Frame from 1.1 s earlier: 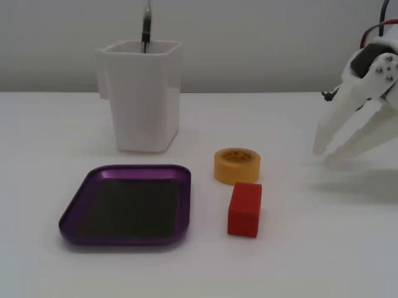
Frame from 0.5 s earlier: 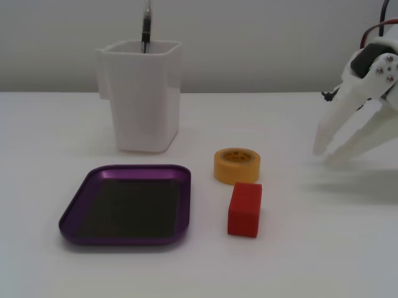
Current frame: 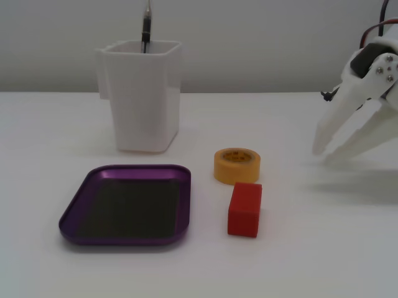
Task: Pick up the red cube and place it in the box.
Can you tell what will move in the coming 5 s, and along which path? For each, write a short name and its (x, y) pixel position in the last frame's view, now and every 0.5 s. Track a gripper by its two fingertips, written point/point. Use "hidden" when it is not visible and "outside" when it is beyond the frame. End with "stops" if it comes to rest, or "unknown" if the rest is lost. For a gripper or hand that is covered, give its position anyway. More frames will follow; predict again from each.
red block: (245, 209) (245, 209) (245, 209) (245, 209) (252, 209) (226, 157) (158, 153) (123, 186) (125, 204) (128, 210) (128, 210)
gripper: (325, 163)/(322, 161) (318, 124)/(310, 118) (283, 147)/(251, 142) (270, 197)/(238, 196) (268, 227)/(238, 227) (248, 194)/(239, 194) (159, 151)/(149, 148) (131, 211)/(121, 209) (140, 207)/(120, 204) (133, 93)/(103, 82) (236, 38)/(208, 29)

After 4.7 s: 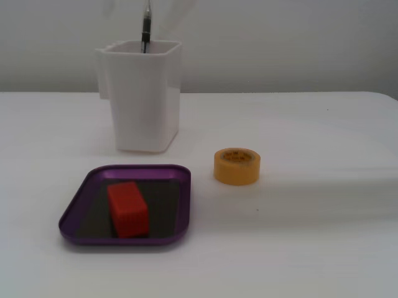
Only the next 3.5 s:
gripper: (151, 45)/(122, 30) (284, 45)/(256, 37) (321, 127)/(298, 118) (330, 163)/(311, 151) (331, 193)/(313, 181) (338, 193)/(336, 192) stops

